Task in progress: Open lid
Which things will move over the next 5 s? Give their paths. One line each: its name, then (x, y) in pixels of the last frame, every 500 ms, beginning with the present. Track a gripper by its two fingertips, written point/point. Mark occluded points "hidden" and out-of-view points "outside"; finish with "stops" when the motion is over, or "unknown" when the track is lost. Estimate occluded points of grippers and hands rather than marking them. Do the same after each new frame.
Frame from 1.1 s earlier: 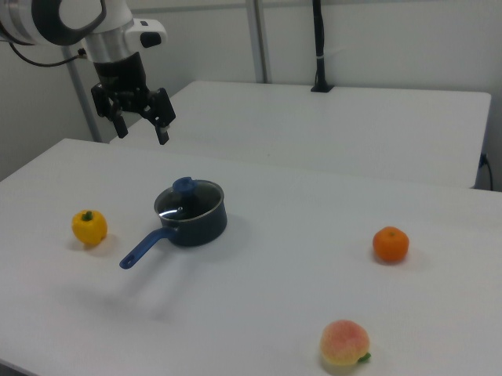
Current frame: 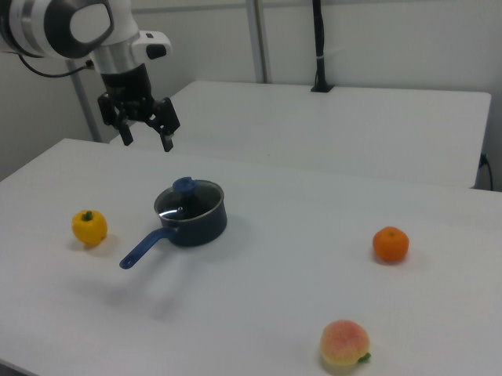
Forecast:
glass lid with blue knob: (189, 199) (189, 199) (189, 199) (189, 199) (189, 199) (188, 198) (184, 191) (180, 181) (176, 186) (176, 234) (177, 271)
gripper: (169, 149)/(132, 144) (182, 153)/(147, 147) (188, 167)/(157, 160) (199, 182)/(171, 174) (201, 186)/(176, 176) (196, 188)/(174, 180) (195, 188)/(177, 181) (198, 175)/(180, 168) (184, 161)/(161, 158) (190, 207)/(162, 205) (195, 260)/(166, 258)

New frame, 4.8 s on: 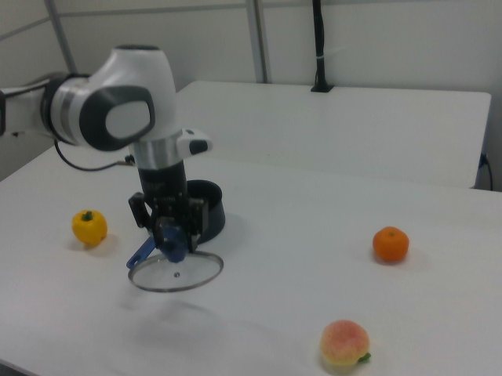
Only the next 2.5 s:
glass lid with blue knob: (176, 266) (180, 280) (185, 294) (187, 301) stops
gripper: (193, 247)/(164, 244) (200, 274)/(173, 272) (200, 283)/(174, 281) (201, 285)/(166, 282) (194, 221)/(157, 216) (137, 153)/(103, 142)

